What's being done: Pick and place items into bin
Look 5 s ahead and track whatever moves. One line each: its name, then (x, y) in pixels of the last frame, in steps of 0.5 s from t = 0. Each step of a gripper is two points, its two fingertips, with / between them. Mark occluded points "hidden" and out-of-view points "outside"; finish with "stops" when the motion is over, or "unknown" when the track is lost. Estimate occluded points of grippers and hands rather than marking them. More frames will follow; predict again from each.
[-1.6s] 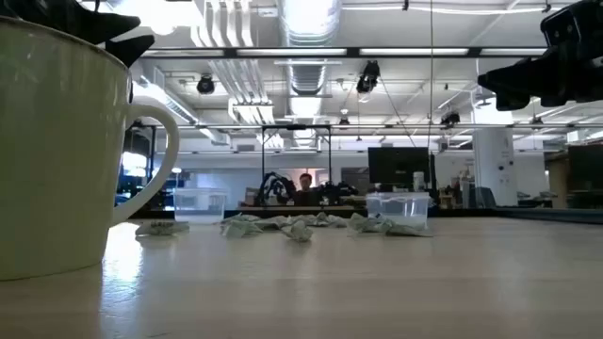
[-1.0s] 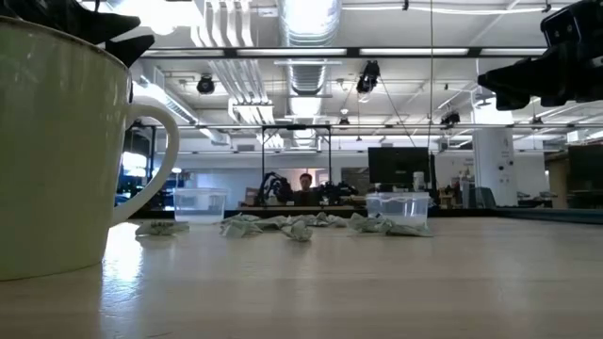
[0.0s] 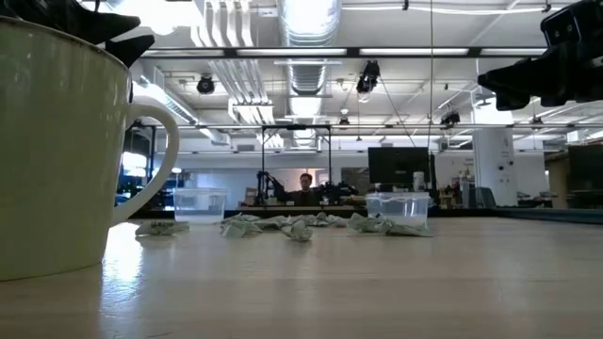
robot's left gripper: (159, 52)/(149, 37) (159, 52)/(149, 37) (159, 52)/(149, 37) (159, 52)/(149, 37) (159, 52)/(149, 37) (159, 52)/(149, 37) (158, 49)/(148, 34) (158, 47)/(148, 32) (174, 48)/(167, 39) (196, 119)/(190, 114) (177, 198)/(168, 196)
robot's right gripper: (485, 80)/(479, 82) (485, 80)/(479, 82) (485, 80)/(479, 82) (485, 80)/(479, 82) (485, 80)/(479, 82) (485, 80)/(479, 82) (474, 60)/(470, 63) (474, 57)/(470, 62) (479, 20)/(476, 22) (478, 19)/(475, 21) (475, 55)/(471, 57)

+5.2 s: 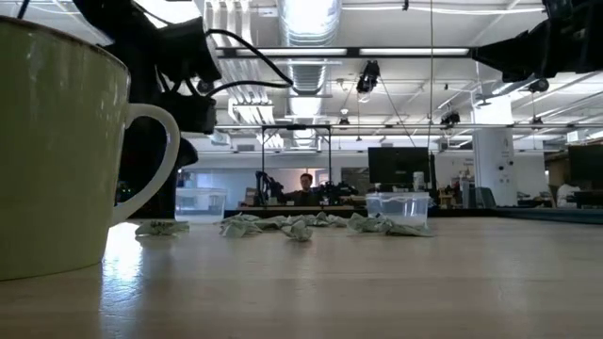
crumpled paper scrap: (161, 228) (171, 216) (180, 204) (191, 183) (202, 160) (204, 179) (199, 211) (198, 218) stops
crumpled paper scrap: (403, 228) (403, 228) (403, 228) (403, 228) (403, 228) (403, 228) (403, 228) (403, 228) (402, 228) (397, 227) (391, 207)
robot's left gripper: (167, 217)/(156, 217) (169, 222)/(157, 224) (160, 236)/(157, 237) (210, 159)/(210, 160) (205, 170)/(205, 170) (206, 183)/(206, 184) (203, 167)/(203, 170) (196, 126)/(197, 126) (190, 112)/(190, 113) (196, 122)/(196, 122) (198, 123)/(198, 123)
robot's right gripper: (475, 56)/(471, 58) (475, 56)/(471, 58) (475, 56)/(471, 59) (475, 56)/(471, 58) (475, 56)/(471, 59) (474, 77)/(471, 79) (470, 103)/(466, 106) (456, 148)/(452, 150) (416, 197)/(411, 198) (406, 234)/(399, 230) (410, 234)/(409, 233)

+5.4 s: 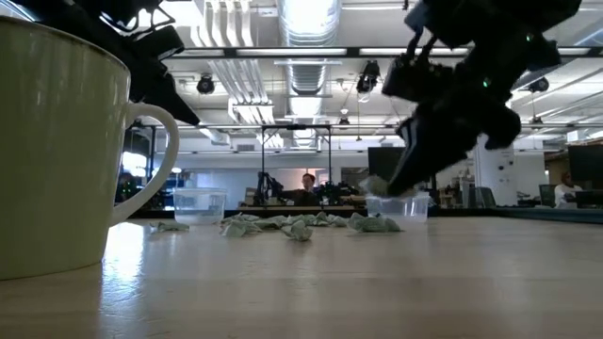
crumpled paper scrap: (385, 187) (388, 183) (391, 179) (394, 184) (396, 211) stops
crumpled paper scrap: (242, 221) (242, 221) (242, 221) (242, 221) (242, 221) (242, 221) (242, 221) (242, 221) (247, 201) (233, 186) (213, 173)
robot's left gripper: (198, 122)/(198, 123) (200, 122)/(200, 122) (200, 122)/(200, 123) (200, 124)/(200, 124) (211, 132)/(209, 131) (233, 173)/(231, 174) (234, 208)/(233, 210) (235, 227)/(236, 229) (243, 213)/(243, 213) (213, 141)/(213, 141) (205, 155)/(205, 155)
robot's right gripper: (392, 190)/(392, 190) (399, 124)/(399, 124) (394, 163)/(394, 163) (392, 178)/(393, 176) (381, 153)/(383, 150) (383, 129)/(383, 129) (405, 160)/(404, 160) (404, 160)/(404, 159) (404, 160)/(403, 159) (403, 159)/(403, 159) (400, 156)/(400, 156)

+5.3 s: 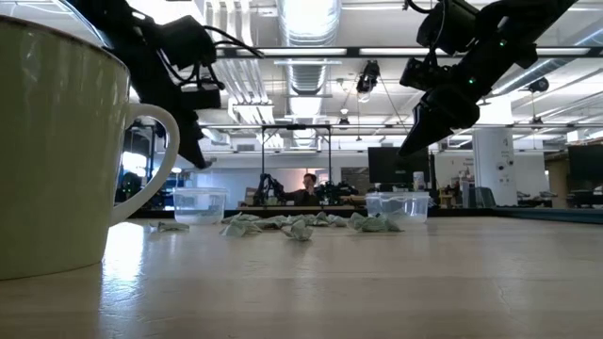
crumpled paper scrap: (201, 165) (195, 214) stops
crumpled paper scrap: (366, 223) (366, 223) (366, 223) (366, 223) (366, 223) (365, 223) (364, 222) (349, 176) (380, 164) (390, 176) (391, 202)
robot's left gripper: (203, 167)/(203, 167) (203, 168)/(204, 173) (211, 150)/(212, 153) (212, 149)/(212, 151) (212, 148)/(212, 150) (214, 146)/(214, 149) (215, 146)/(215, 148) (215, 146)/(215, 148) (215, 146)/(215, 148) (216, 145)/(216, 146) (223, 140)/(223, 140)
robot's right gripper: (401, 157)/(400, 156) (400, 156)/(400, 156) (390, 157)/(386, 159) (358, 185)/(354, 185) (354, 211)/(349, 209) (366, 222)/(361, 221) (364, 222)/(364, 222) (335, 170)/(335, 170) (380, 157)/(380, 157) (390, 177)/(390, 177) (387, 176)/(387, 173)

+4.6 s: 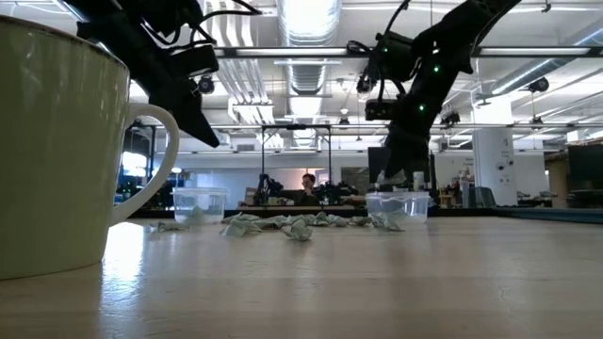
crumpled paper scrap: (391, 179) (391, 208) stops
crumpled paper scrap: (269, 224) (269, 224) (269, 224) (269, 224) (269, 224) (268, 224) (267, 224) (259, 196) (248, 161) (238, 126) (209, 138)
robot's left gripper: (218, 144)/(218, 145) (224, 141)/(223, 141) (269, 163)/(268, 164) (293, 207)/(293, 212) (291, 217)/(290, 223) (283, 225)/(282, 230) (282, 226)/(282, 230) (282, 228)/(282, 228) (292, 182)/(292, 182) (255, 125)/(255, 125) (221, 131)/(221, 131)
robot's right gripper: (388, 177)/(388, 177) (385, 172)/(386, 169) (381, 155)/(380, 154) (394, 155)/(393, 155) (394, 145)/(393, 145) (394, 145)/(393, 145) (394, 145)/(393, 145) (394, 145)/(393, 145) (393, 145)/(392, 145) (391, 143)/(390, 144) (382, 134)/(381, 134)

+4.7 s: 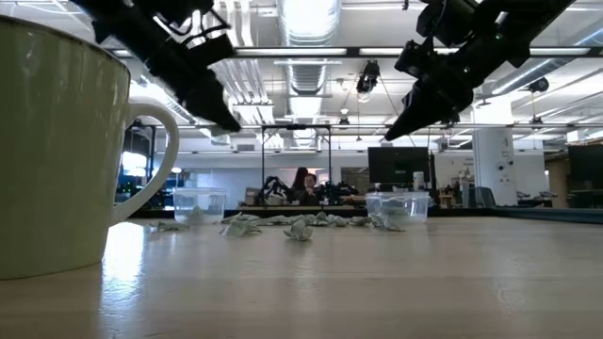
crumpled paper scrap: (222, 129) (200, 144) (201, 151) (203, 157) (202, 179) (202, 204) (202, 209) stops
robot's left gripper: (238, 128)/(238, 128) (211, 140)/(211, 140) (217, 153)/(217, 153) (217, 160)/(217, 160) (216, 158)/(219, 162) (222, 134)/(225, 136) (225, 124)/(228, 126) (223, 129)/(226, 132) stops
robot's right gripper: (387, 139)/(386, 139) (383, 136)/(382, 136) (383, 136)/(383, 137) (384, 137)/(383, 137) (384, 137)/(383, 138) (394, 153)/(394, 154) (397, 170)/(397, 171) (385, 207)/(384, 209) (389, 210)/(386, 214) (390, 213)/(386, 213) (394, 230)/(390, 226)

